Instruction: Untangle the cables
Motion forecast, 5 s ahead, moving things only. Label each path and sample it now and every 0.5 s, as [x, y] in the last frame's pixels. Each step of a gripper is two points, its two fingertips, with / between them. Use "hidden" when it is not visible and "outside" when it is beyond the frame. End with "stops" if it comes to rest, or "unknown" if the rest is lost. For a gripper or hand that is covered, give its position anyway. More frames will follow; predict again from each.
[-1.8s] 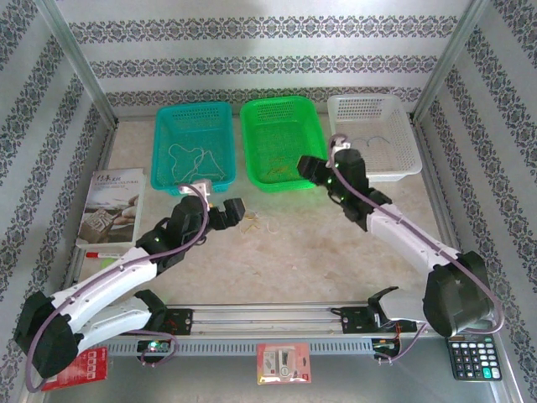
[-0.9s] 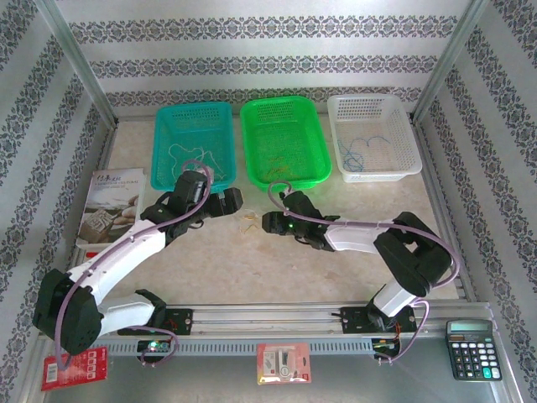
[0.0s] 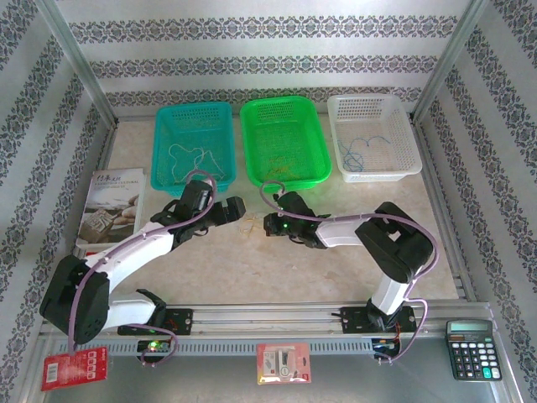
white cable: [255, 223] [253, 223] [253, 223] [253, 223] [253, 223] [254, 223] [254, 222] [255, 221] [263, 206] [269, 198] [270, 195]
robot's left gripper: [216, 214]/[241, 207] [226, 214]/[245, 206] [232, 215]/[245, 208] [223, 220]/[235, 216] [227, 218]/[239, 216] [230, 220]/[240, 220] [232, 220]/[234, 220] [236, 209]/[236, 209] [253, 189]/[253, 189] [258, 188]/[258, 188] [260, 180]/[260, 180]
robot's right gripper: [265, 223]/[266, 223] [265, 222]/[266, 222] [266, 223]/[266, 223] [266, 223]/[266, 223] [266, 224]/[267, 224] [267, 224]/[267, 224] [266, 224]/[267, 224] [267, 224]/[267, 224] [269, 226]/[274, 226] [276, 215]/[287, 216] [288, 209]/[300, 207]

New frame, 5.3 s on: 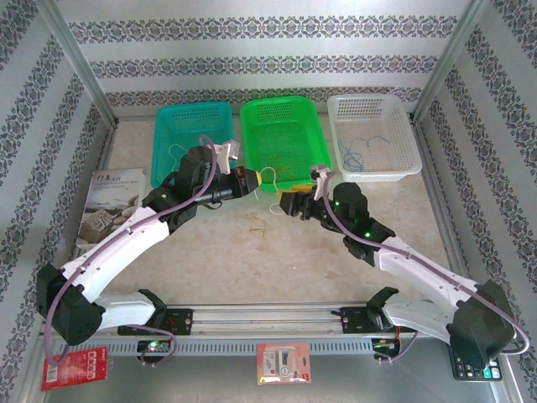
white cable: [271, 191] [262, 191] [261, 189] [263, 187] [263, 186] [262, 173] [250, 160] [230, 148] [210, 134] [190, 120] [191, 136]
robot's left gripper: [260, 179]/[260, 179] [261, 174]/[261, 174] [261, 172]/[261, 172] [260, 170]/[261, 170] [261, 168]/[261, 168] [257, 162]/[257, 162] [222, 116]/[222, 116] [197, 96]/[198, 96] [177, 85]/[177, 85] [177, 90]/[177, 90] [175, 136]/[199, 128]
robot's right gripper: [279, 194]/[292, 190] [263, 190]/[275, 185] [267, 196]/[280, 193] [274, 195]/[286, 194] [264, 195]/[269, 196] [269, 196]/[269, 196] [280, 211]/[280, 211] [273, 207]/[282, 209] [278, 203]/[288, 205] [281, 208]/[291, 208] [272, 218]/[285, 217]

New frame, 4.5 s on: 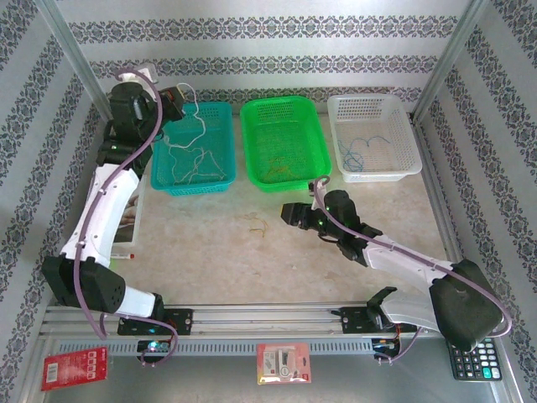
white cable: [190, 120] [191, 136] [193, 151] [194, 164] stops
yellow cable: [258, 225] [258, 225] [258, 225] [259, 224] [263, 216] [266, 210] [267, 209] [270, 210] [273, 210] stops
robot's left gripper: [177, 91]/[177, 91] [174, 136]/[199, 128] [185, 160]/[208, 151] [190, 181]/[210, 169] [196, 184]/[215, 173] [239, 203]/[253, 199] [257, 202]/[266, 200] [264, 194]/[264, 193] [262, 174]/[262, 174] [266, 185]/[273, 184] [270, 202]/[277, 202]
robot's right gripper: [281, 208]/[291, 209] [272, 218]/[284, 217] [259, 220]/[272, 217] [261, 228]/[271, 225] [267, 219]/[267, 219] [273, 210]/[274, 210] [273, 211]/[274, 211] [277, 215]/[277, 215] [286, 227]/[286, 227] [289, 215]/[289, 215] [281, 208]/[281, 208]

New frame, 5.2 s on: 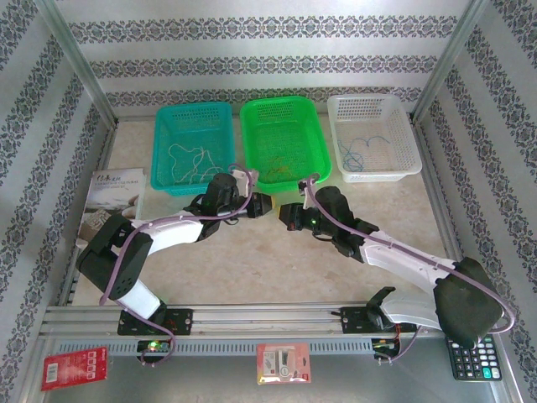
yellow cable: [274, 207] [276, 206] [279, 195] [285, 166] [291, 138] [295, 136] [297, 152] stops
robot's left gripper: [273, 202]/[275, 202] [275, 196]/[275, 196] [278, 187]/[278, 187] [284, 179]/[284, 179] [287, 129]/[287, 129] [279, 117]/[279, 117] [268, 126]/[292, 128] [221, 122]/[251, 128] [154, 175]/[187, 174] [148, 187]/[179, 182] [151, 181]/[181, 178]
robot's right gripper: [278, 210]/[278, 210] [282, 212]/[283, 212] [283, 207]/[283, 207] [287, 201]/[287, 201] [289, 215]/[296, 216] [301, 212]/[313, 215] [309, 208]/[331, 213] [348, 180]/[377, 189] [364, 187]/[394, 195] [364, 184]/[394, 191] [352, 187]/[381, 190]

